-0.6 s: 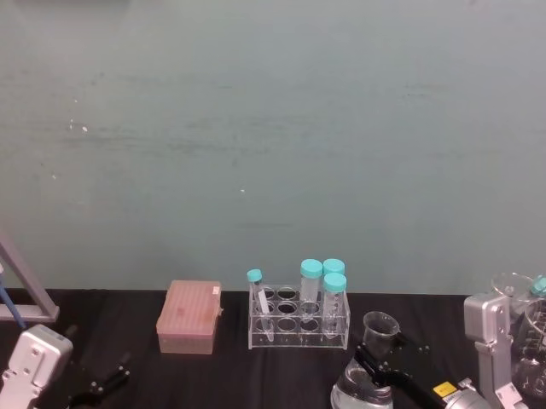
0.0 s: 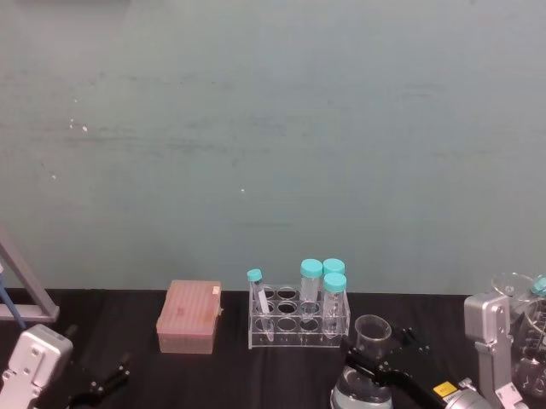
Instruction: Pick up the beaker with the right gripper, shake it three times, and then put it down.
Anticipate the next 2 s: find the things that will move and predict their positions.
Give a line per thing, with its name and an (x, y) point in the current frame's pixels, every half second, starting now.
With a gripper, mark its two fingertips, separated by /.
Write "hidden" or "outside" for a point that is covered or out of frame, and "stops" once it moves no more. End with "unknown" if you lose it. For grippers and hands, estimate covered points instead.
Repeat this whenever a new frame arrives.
robot's right gripper: (344, 343)/(386, 327) (344, 343)/(386, 326) (346, 342)/(387, 324) (362, 305)/(405, 288) (445, 321)/(500, 319)

